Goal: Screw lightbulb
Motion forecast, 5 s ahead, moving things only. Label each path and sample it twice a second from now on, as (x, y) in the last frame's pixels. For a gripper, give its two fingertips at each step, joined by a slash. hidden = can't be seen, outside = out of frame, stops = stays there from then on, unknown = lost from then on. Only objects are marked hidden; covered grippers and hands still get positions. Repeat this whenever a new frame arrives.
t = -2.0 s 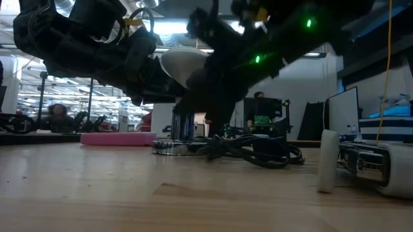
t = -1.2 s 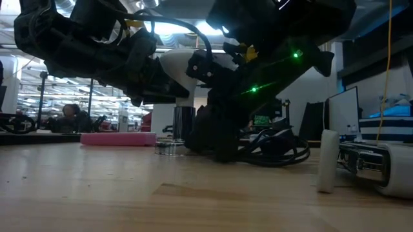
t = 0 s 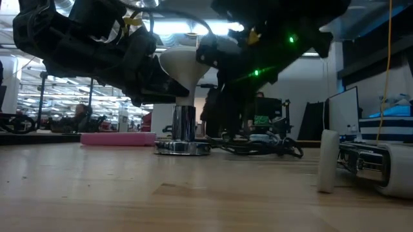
black power cord: (256, 146) (256, 146) (256, 146) (230, 143) (193, 139) (176, 138) stops
robot's right gripper: (203, 116)/(207, 109) (184, 121)/(185, 116) (193, 145)/(194, 137) (207, 147)/(209, 139) (208, 141)/(211, 133) (203, 120)/(206, 113) (197, 139)/(201, 131) (200, 148)/(203, 141) (208, 148)/(212, 140) (213, 138)/(218, 130) (215, 128)/(219, 120)

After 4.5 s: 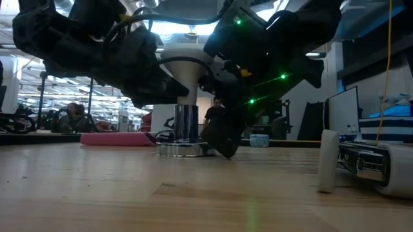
white lightbulb: (187, 69) (187, 69) (188, 68) (190, 68) (200, 69) (196, 69) (187, 68) (184, 67) (186, 67) (187, 66) (188, 64)
black power cord: (174, 137) (174, 137) (172, 137) (169, 138) (157, 139) (147, 139) stops
robot's left gripper: (184, 100)/(187, 94) (184, 100)/(186, 94) (185, 98)/(188, 91) (185, 98)/(188, 91) (186, 97)/(188, 90) (180, 109)/(182, 105) (179, 112)/(182, 103) (191, 94)/(193, 86) stops
robot's right gripper: (213, 138)/(218, 130) (215, 128)/(219, 120) (193, 124)/(196, 117) (204, 139)/(207, 131) (211, 136)/(215, 129) (210, 139)/(214, 132) (205, 139)/(209, 132) (198, 137)/(202, 130) (196, 138)/(200, 131) (191, 127)/(193, 121) (193, 132)/(196, 124)

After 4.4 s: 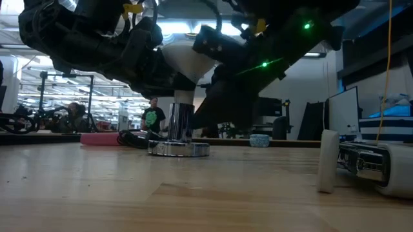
chrome lamp base: (180, 137) (183, 134) (186, 131) (188, 128) (185, 127) (181, 135) stops
robot's left gripper: (192, 93)/(194, 88) (192, 92)/(194, 86) (194, 86)/(197, 79) (194, 87)/(196, 80) (194, 86)/(196, 78) (192, 92)/(194, 87) (191, 94)/(193, 90) stops
robot's right gripper: (192, 126)/(195, 119) (193, 132)/(196, 124) (193, 134)/(195, 127) (210, 138)/(212, 130) (216, 132)/(219, 124) (214, 147)/(215, 139) (213, 153)/(213, 145) (197, 146)/(197, 139) (191, 137)/(194, 130) (202, 140)/(204, 132) (202, 143)/(203, 134)

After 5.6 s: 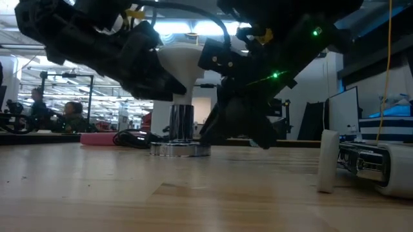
robot's left gripper: (180, 98)/(183, 90) (148, 89)/(149, 80) (130, 13)/outside (111, 17)/outside (104, 32)/(99, 3) (93, 69)/(94, 44) (118, 70)/(117, 47) (118, 78)/(119, 57) (118, 82)/(119, 62) (118, 85)/(119, 65) (130, 91)/(131, 74)
robot's right gripper: (202, 142)/(203, 133) (235, 112)/(233, 105) (255, 7)/(255, 8) outside outside (296, 0)/(290, 1) (268, 35)/(267, 36) (267, 58)/(265, 59) (266, 66)/(266, 66) (264, 67)/(266, 68) (256, 87)/(258, 87)

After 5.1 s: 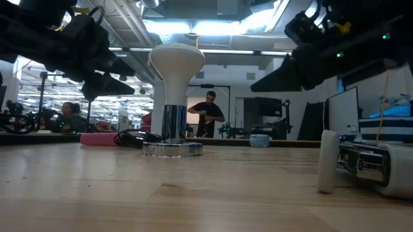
chrome lamp base: (173, 137) (173, 137) (173, 137) (173, 137) (173, 137) (174, 137) (173, 137) (173, 136) (168, 134) (162, 131) (162, 130)
black power cord: (141, 139) (141, 139) (141, 139) (141, 139) (141, 139) (141, 139) (142, 139) (142, 139) (153, 139) (169, 139) (181, 140)
robot's left gripper: (134, 91)/(135, 74) (147, 95)/(146, 80) (168, 100)/(167, 88) (185, 102)/(187, 92) (185, 104)/(188, 93) (186, 100)/(187, 96) stops
robot's right gripper: (251, 89)/(254, 89) (215, 112)/(221, 108) (188, 125)/(198, 120) (188, 134)/(198, 130) (188, 134)/(198, 130) (190, 138)/(200, 134) (188, 141)/(193, 133) (188, 141)/(189, 134) (186, 137)/(192, 138) (158, 109)/(169, 115) (164, 125)/(172, 128)

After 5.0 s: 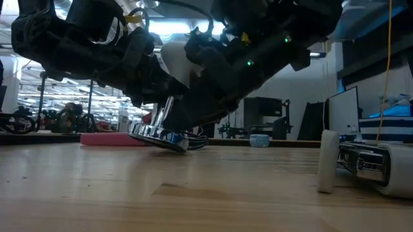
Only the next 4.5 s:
white lightbulb: (183, 67) (176, 52) (170, 15) (161, 4) (152, 1) (153, 1) (159, 5) (164, 18) (166, 34) (167, 35)
chrome lamp base: (162, 130) (150, 119) (140, 74) (135, 47) (131, 29) (131, 30) (135, 40) (139, 65) (143, 96) (142, 101)
black power cord: (181, 140) (179, 140) (186, 135) (188, 131) (190, 129) (191, 130) (197, 133) (207, 137) (218, 142) (221, 143)
robot's left gripper: (185, 98)/(187, 92) (177, 84)/(177, 75) (173, 39)/(169, 23) (167, 19)/outside (169, 3)/outside (169, 3)/outside (170, 6)/outside (173, 50)/(170, 36) (169, 72)/(170, 63) (169, 69)/(169, 60)
robot's right gripper: (164, 125)/(172, 128) (190, 104)/(190, 100) (188, 101)/(187, 92) (173, 80)/(171, 72) (172, 88)/(168, 80) (167, 81)/(165, 74) (167, 79)/(167, 79) (187, 105)/(186, 105) (182, 97)/(182, 97) (187, 102)/(187, 101)

